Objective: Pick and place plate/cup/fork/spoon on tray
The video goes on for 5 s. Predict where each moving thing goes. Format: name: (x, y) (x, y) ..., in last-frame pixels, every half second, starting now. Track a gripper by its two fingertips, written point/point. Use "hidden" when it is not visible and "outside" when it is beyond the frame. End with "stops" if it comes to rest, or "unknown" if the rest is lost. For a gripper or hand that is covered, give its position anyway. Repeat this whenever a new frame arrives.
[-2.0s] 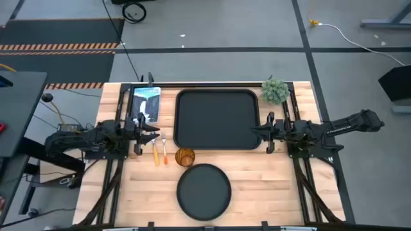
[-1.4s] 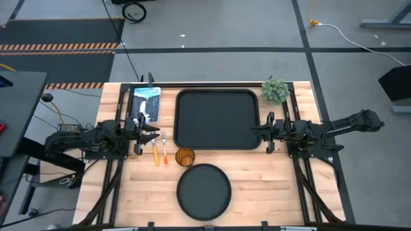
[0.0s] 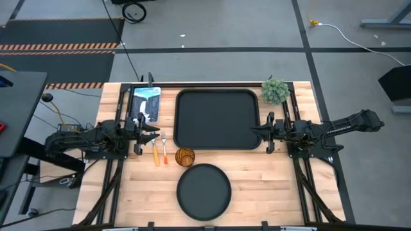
amber ribbed cup: (185, 157) (185, 157) (185, 157) (185, 157) (185, 157) (185, 157) (185, 157) (185, 157) (184, 156) (185, 154) (195, 146)
left gripper: (160, 129)/(160, 135) (159, 128)/(159, 133) (163, 133)/(162, 138) (169, 141)/(168, 146) (175, 144)/(175, 150) (180, 143)/(180, 151) (181, 145)/(182, 152) (178, 149)/(182, 153) (177, 152)/(182, 153) (179, 150)/(182, 151) (190, 141)/(193, 142)

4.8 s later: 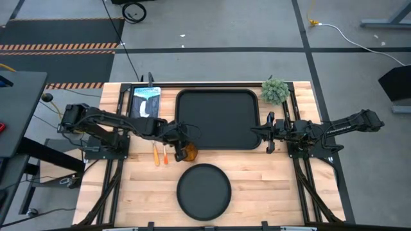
amber ribbed cup: (187, 152) (207, 136) (222, 118) (237, 100) (237, 100) (236, 101) (236, 101) (236, 100) (237, 100) (240, 99) (243, 97)
left gripper: (182, 148)/(184, 149) (202, 132)/(205, 133) (217, 113)/(220, 114) (232, 95)/(234, 96) (232, 95)/(234, 95) (231, 95)/(234, 95) (231, 94)/(234, 95) (229, 95)/(232, 97) (231, 95)/(233, 99) (235, 95)/(236, 99) (238, 94)/(239, 99)

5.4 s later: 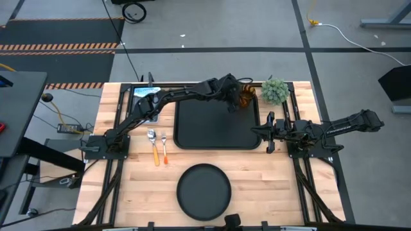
round black plate: (204, 192) (204, 192) (204, 192) (204, 192) (204, 192) (204, 192) (204, 192) (204, 192) (206, 189) (210, 184) (215, 163)
left gripper: (240, 94)/(241, 99) (223, 126)/(225, 131) (207, 158)/(208, 163) (192, 177)/(194, 181) (178, 177)/(183, 177) (175, 178)/(180, 177) (177, 181)/(183, 180) (180, 183)/(186, 184) (184, 179)/(187, 181) (189, 172)/(192, 174) (194, 151)/(198, 153)

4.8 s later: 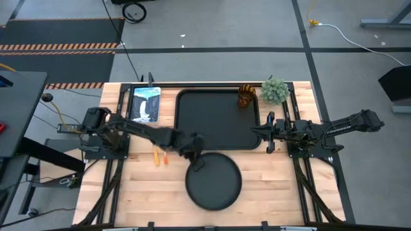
round black plate: (213, 181) (220, 128) (228, 122) (229, 122) (229, 123) (229, 124) (229, 124) (229, 124) (233, 124) stops
left gripper: (192, 167)/(195, 169) (199, 118)/(202, 119) (208, 111)/(211, 113) (208, 112)/(212, 114) (208, 113)/(213, 114) (207, 114)/(213, 115) (204, 117)/(209, 119) (206, 122)/(208, 125) (210, 124)/(211, 128) (212, 125)/(212, 130) (178, 145)/(179, 150)

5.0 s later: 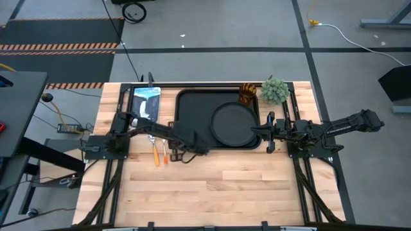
orange-handled fork: (164, 148) (164, 148) (164, 148) (164, 148) (163, 147) (163, 142) (176, 124) (194, 121) (195, 123) stops
left gripper: (179, 145)/(180, 150) (162, 145)/(170, 148) (159, 146)/(168, 148) (160, 148)/(168, 149) (161, 147)/(165, 149) (162, 142)/(165, 143) (175, 124)/(177, 125) (192, 121)/(195, 122) (193, 122)/(197, 123) (194, 124)/(199, 125) (179, 124)/(185, 126)

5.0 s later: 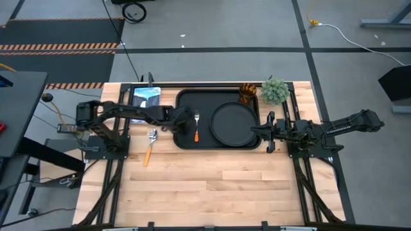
yellow-handled spoon: (150, 147) (150, 147) (150, 147) (150, 147) (150, 147) (150, 147) (151, 147) (162, 138) (173, 129) (178, 125) (182, 123)
left gripper: (179, 124)/(185, 126) (155, 142)/(161, 145) (152, 142)/(159, 145) (148, 145)/(155, 147) (148, 146)/(155, 149) (147, 147)/(153, 149) (149, 148)/(152, 149) (160, 139)/(163, 139) (171, 130)/(174, 130) (177, 126)/(179, 126) (180, 123)/(184, 124)

